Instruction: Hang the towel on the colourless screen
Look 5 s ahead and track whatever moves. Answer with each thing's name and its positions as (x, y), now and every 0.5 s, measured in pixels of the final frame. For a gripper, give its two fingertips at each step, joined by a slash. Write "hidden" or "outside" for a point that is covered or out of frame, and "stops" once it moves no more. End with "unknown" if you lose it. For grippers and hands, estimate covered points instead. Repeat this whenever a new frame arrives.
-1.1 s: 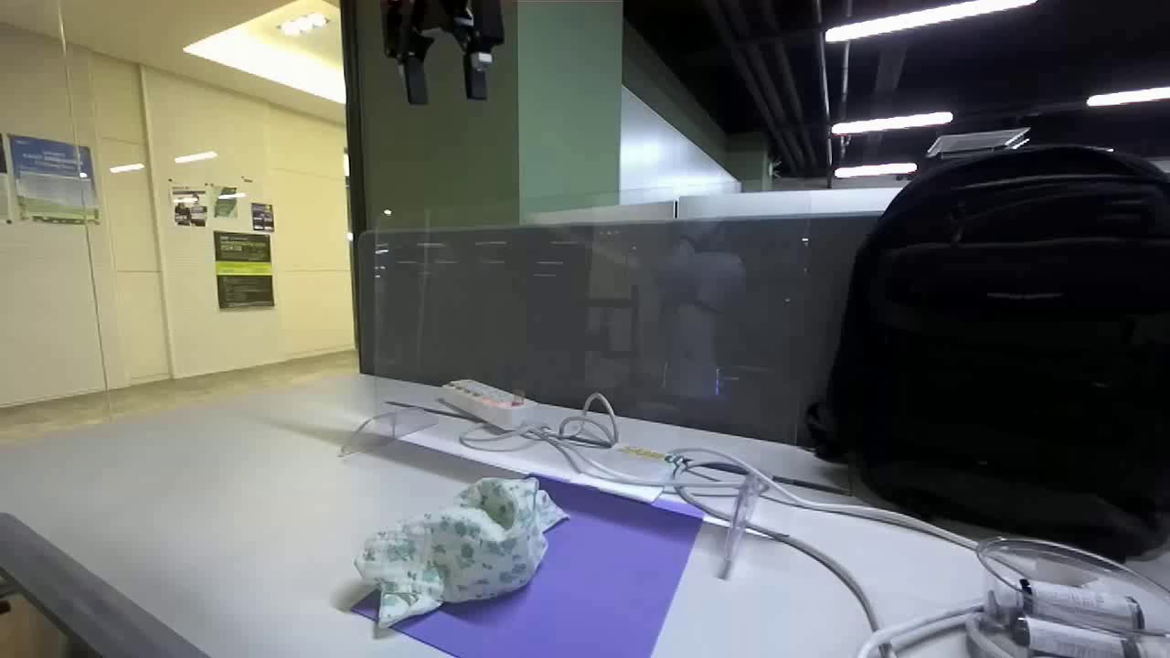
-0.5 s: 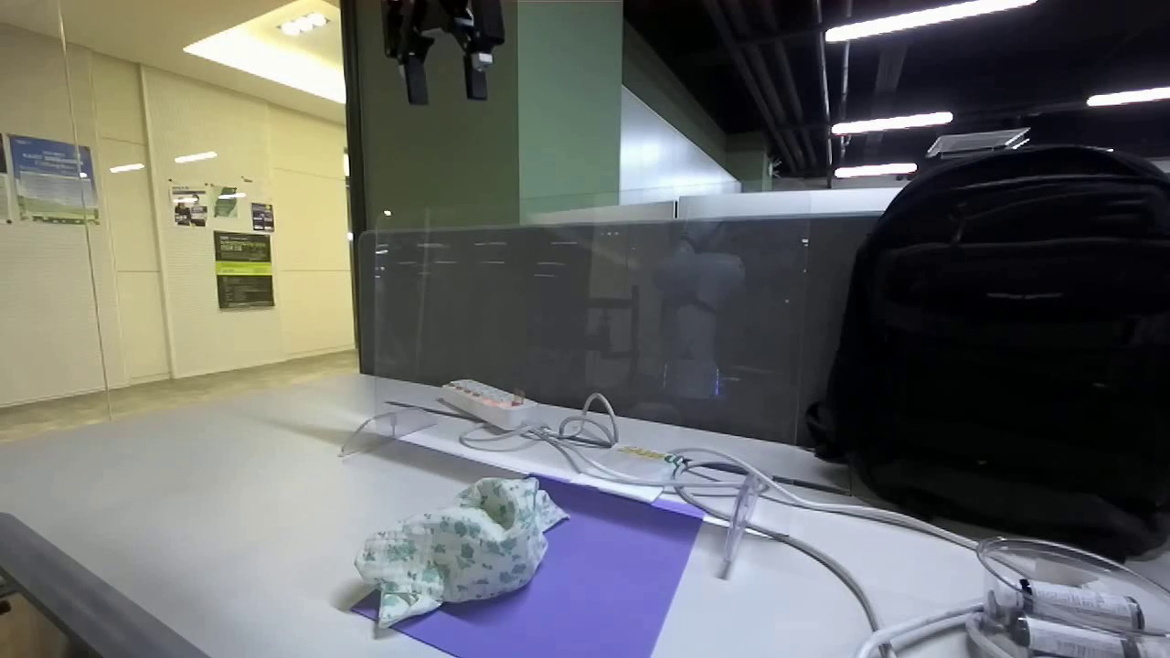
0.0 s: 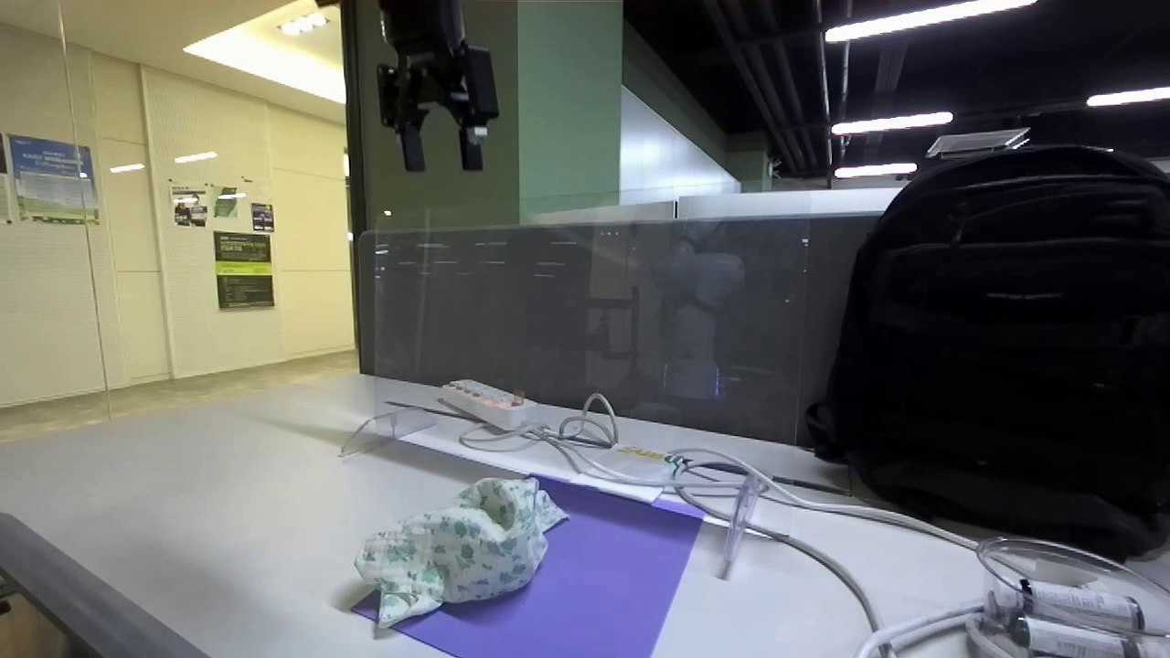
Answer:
white towel with green pattern: (461, 550) (461, 550) (461, 550) (461, 550) (461, 551) (461, 552) (490, 508) (528, 453) (541, 387) (552, 319) (547, 247)
black two-finger gripper: (415, 168)/(472, 168) (402, 299)/(455, 314) (419, 351)/(472, 375) (443, 406)/(505, 435) (469, 472)/(532, 504) (496, 510)/(541, 533) (524, 448)/(552, 462) (552, 361)/(562, 367) (553, 297)/(561, 303) (552, 236)/(559, 241) (548, 176)/(554, 180)

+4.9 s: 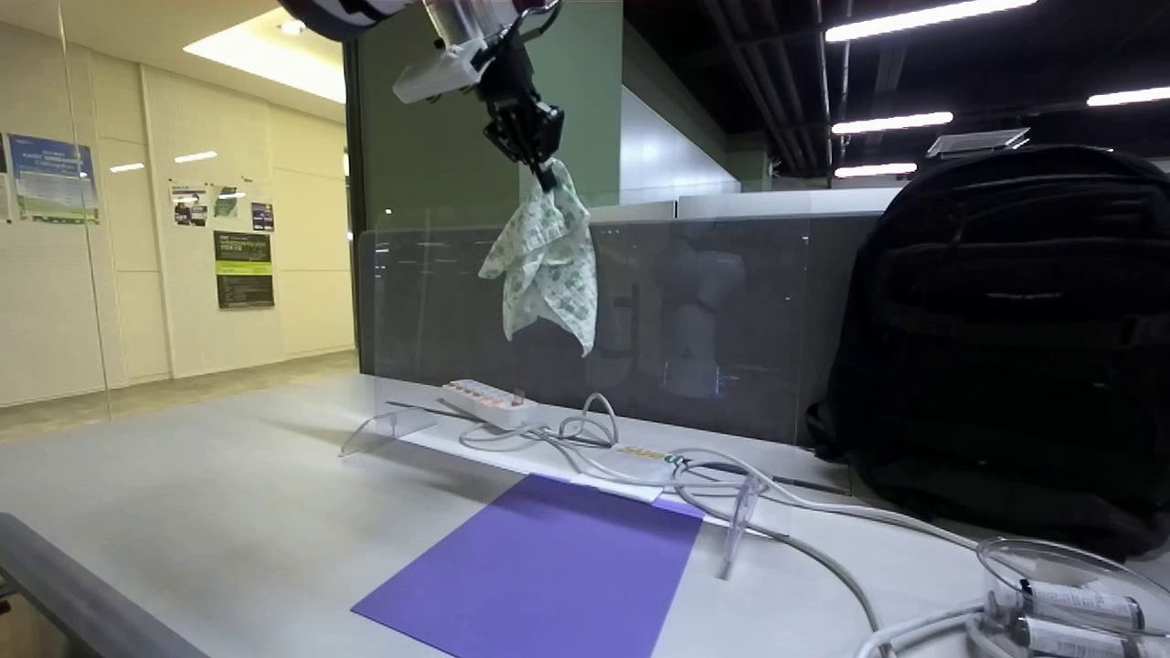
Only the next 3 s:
white towel with green pattern: (545, 258) (558, 181) (570, 161) (580, 193) (596, 230) (604, 234) (609, 236)
black two-finger gripper: (545, 186)/(550, 190) (571, 112)/(578, 115) (578, 90)/(585, 93) (585, 118)/(592, 121) (606, 154)/(612, 158) (621, 161)/(628, 164) (631, 164)/(638, 168)

